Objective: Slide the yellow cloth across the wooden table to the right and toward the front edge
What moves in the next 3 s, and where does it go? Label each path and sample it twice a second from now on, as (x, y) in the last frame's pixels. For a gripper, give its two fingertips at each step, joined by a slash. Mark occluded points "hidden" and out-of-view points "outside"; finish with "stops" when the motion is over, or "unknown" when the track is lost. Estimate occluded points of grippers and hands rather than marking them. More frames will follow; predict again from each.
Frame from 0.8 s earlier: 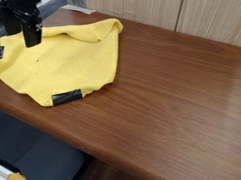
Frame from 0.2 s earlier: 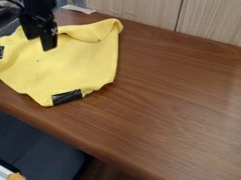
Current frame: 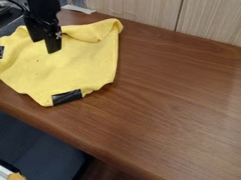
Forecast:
yellow cloth: (60, 60) (60, 60) (60, 60) (66, 63) (97, 74) (114, 85) (124, 91)
black robot gripper: (39, 40)/(55, 52) (44, 48)/(59, 60) (47, 53)/(62, 65) (55, 56)/(71, 68) (86, 67)/(101, 82) (100, 77)/(114, 93) (109, 82)/(122, 100)

